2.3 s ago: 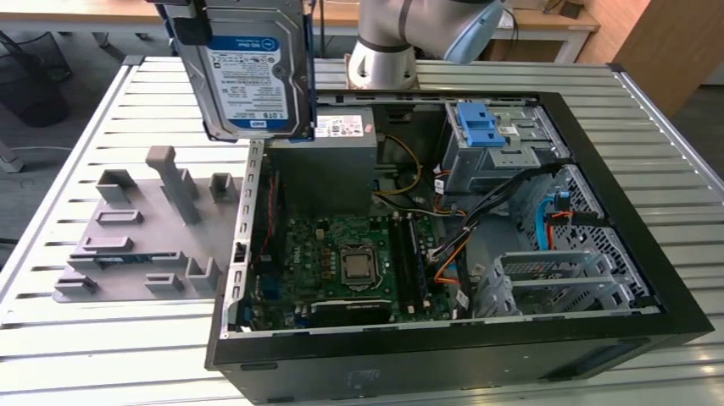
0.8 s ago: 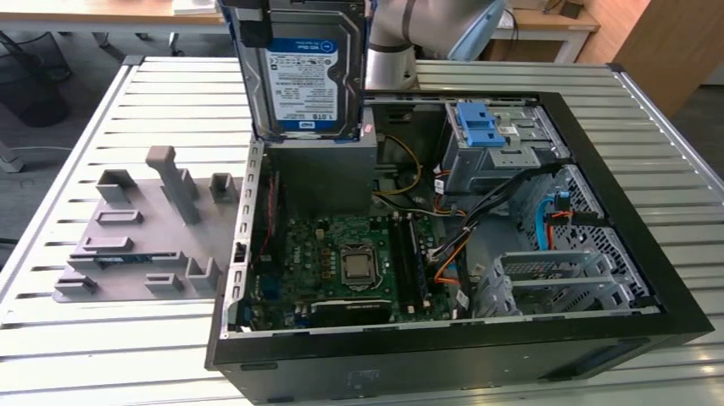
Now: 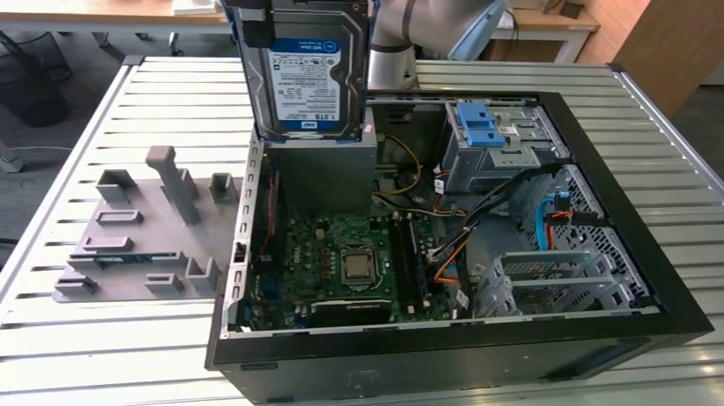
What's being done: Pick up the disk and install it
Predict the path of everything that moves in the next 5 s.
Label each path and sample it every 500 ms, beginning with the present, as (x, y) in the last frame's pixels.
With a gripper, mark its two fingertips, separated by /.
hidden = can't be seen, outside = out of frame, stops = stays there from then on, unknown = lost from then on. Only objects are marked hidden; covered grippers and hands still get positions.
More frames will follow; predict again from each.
hard drive in blue caddy: (304, 63) (313, 67) (321, 70) (329, 73) (337, 74) (339, 79) (341, 84) (350, 84) (358, 84) (367, 85) (382, 85)
gripper: (265, 30)/(262, 48) (265, 32)/(262, 50) (272, 38)/(269, 57) (292, 39)/(290, 58) (298, 40)/(297, 58) (298, 44)/(297, 63) (298, 49)/(296, 69) (301, 50)/(299, 70) (308, 50)/(307, 70) (325, 50)/(325, 69) (346, 50)/(347, 70)

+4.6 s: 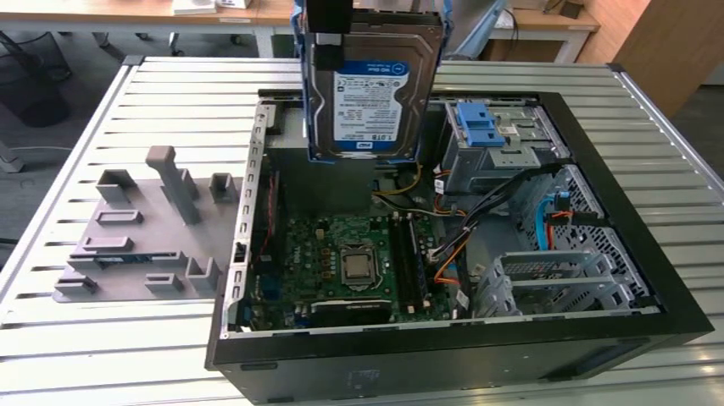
hard drive in blue caddy: (369, 85) (385, 85) (401, 86) (414, 87) (415, 87) (415, 87) (416, 93) (419, 105) (423, 121) (430, 129) (438, 136)
gripper: (329, 50)/(329, 69) (351, 50)/(352, 70) (373, 51)/(375, 70) (377, 51)/(379, 71) (378, 51)/(380, 71) (378, 51)/(380, 71) (378, 55)/(381, 75) (381, 68)/(383, 89) (384, 83)/(387, 107) (388, 90)/(391, 114) (404, 91)/(408, 115)

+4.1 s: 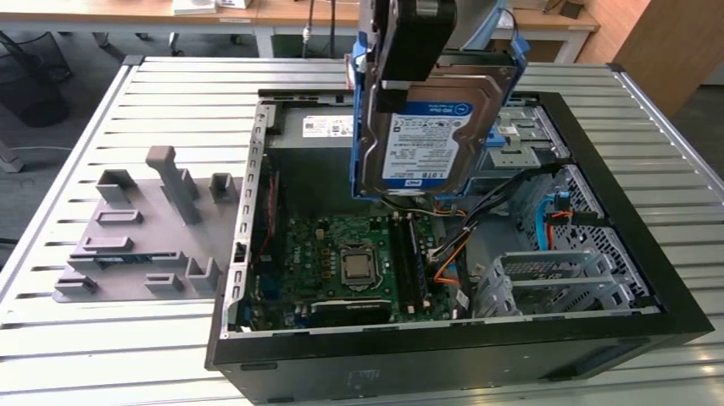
hard drive in blue caddy: (424, 124) (432, 131) (439, 138) (447, 144) (455, 151) (467, 163) (488, 166) (497, 166) (503, 167) stops
gripper: (384, 86)/(387, 109) (390, 90)/(394, 114) (407, 92)/(411, 115) (410, 96)/(415, 120) (413, 114)/(418, 139) (421, 124)/(427, 151) (448, 126)/(455, 152) (464, 126)/(472, 153) stops

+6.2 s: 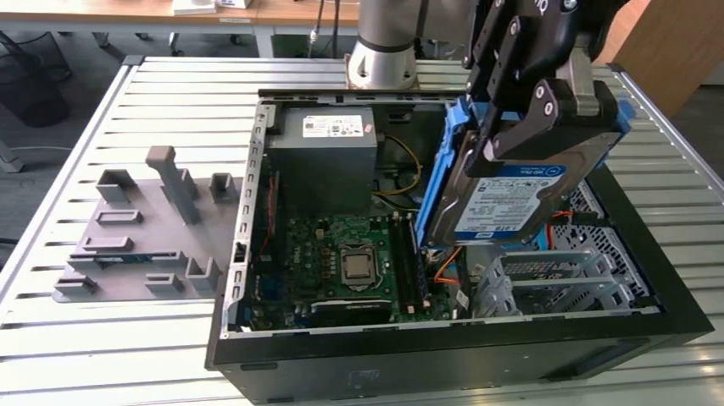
hard drive in blue caddy: (510, 182) (518, 184) (527, 186) (529, 188) (531, 189) (535, 189) (546, 189) stops
gripper: (469, 142)/(478, 170) (481, 143)/(490, 171) (489, 150)/(499, 178) (490, 153)/(500, 181) (490, 153)/(500, 181) (497, 153)/(507, 181) (511, 153)/(522, 181) stops

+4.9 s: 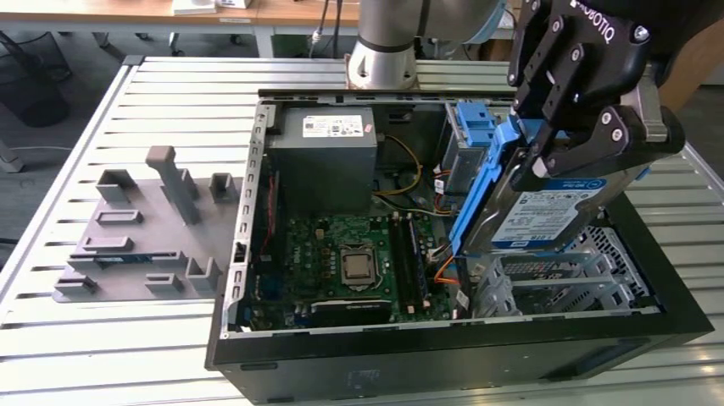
hard drive in blue caddy: (550, 192) (557, 194) (567, 197) (578, 200) (584, 202) (590, 203) (596, 205) (602, 207) stops
gripper: (512, 155)/(523, 183) (517, 157)/(529, 186) (533, 159)/(546, 187) (540, 163)/(553, 192) (552, 167)/(565, 195) (561, 171)/(574, 199) (571, 174)/(584, 201) stops

